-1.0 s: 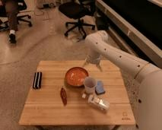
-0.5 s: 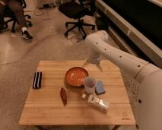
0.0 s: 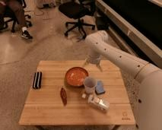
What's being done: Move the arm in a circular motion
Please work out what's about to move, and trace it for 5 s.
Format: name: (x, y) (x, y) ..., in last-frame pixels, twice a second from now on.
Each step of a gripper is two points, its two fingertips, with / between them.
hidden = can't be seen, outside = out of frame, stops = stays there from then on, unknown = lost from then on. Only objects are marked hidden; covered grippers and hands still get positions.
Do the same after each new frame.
white robot gripper: (83, 66)/(102, 71) (83, 66)/(102, 71) (83, 66)/(102, 71) (68, 68)/(88, 70) (54, 70)/(74, 68) (67, 78)/(88, 76) (88, 89)/(109, 87) (111, 85)/(133, 85) (107, 72)/(128, 74) (78, 65)/(96, 65) (64, 70)/(82, 67)

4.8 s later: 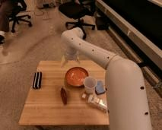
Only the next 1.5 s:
white robot gripper: (62, 67)/(79, 64) (69, 75)/(85, 71) (76, 83)/(91, 78) (83, 90)/(97, 85)

